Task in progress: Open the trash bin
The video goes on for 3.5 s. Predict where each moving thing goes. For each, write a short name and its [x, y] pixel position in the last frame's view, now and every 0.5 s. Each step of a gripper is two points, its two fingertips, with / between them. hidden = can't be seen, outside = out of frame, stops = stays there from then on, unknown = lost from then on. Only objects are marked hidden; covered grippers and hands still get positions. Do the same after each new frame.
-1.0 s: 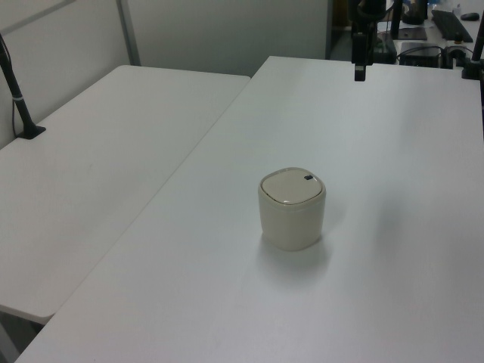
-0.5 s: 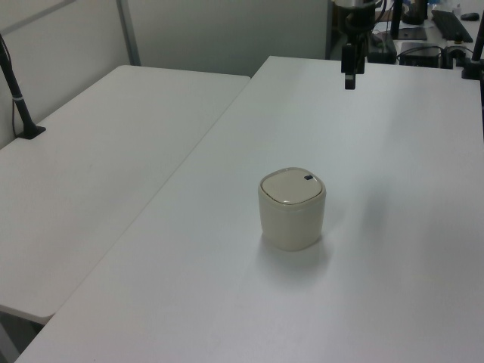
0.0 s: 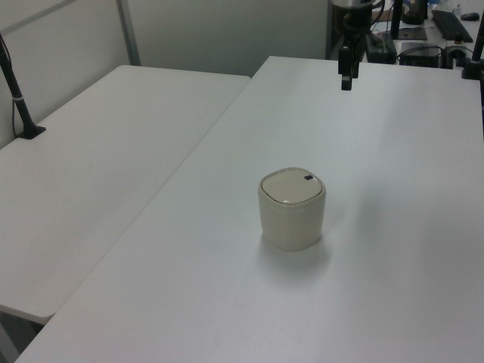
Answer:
gripper: [353, 78]/[346, 89] [345, 92]/[345, 92] [334, 128]/[334, 128] [308, 167]/[308, 167] [307, 180]/[307, 180] [304, 175]/[304, 175] [333, 114]/[339, 120] [357, 68]/[351, 84]

